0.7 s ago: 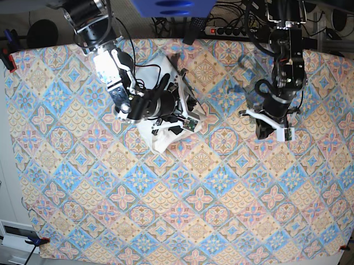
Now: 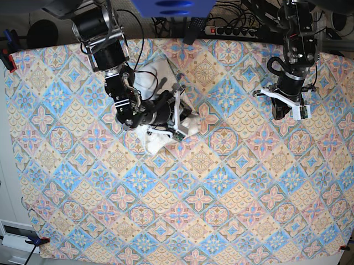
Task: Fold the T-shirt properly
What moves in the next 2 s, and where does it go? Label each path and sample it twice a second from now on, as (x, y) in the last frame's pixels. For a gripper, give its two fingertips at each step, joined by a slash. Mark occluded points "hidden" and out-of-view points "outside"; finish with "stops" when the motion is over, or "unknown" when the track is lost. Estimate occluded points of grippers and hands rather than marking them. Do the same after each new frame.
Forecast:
white T-shirt: (159, 104) (132, 117) (118, 121) stops
robot's left gripper: (275, 115)/(275, 115) (273, 108)/(272, 108) (272, 106)/(272, 106) (275, 66)/(275, 66) (284, 21)/(284, 21)
robot's right gripper: (182, 107)/(180, 109) (141, 131)/(139, 132) (129, 146)/(127, 147) (85, 70)/(82, 71) (75, 3)/(73, 4)

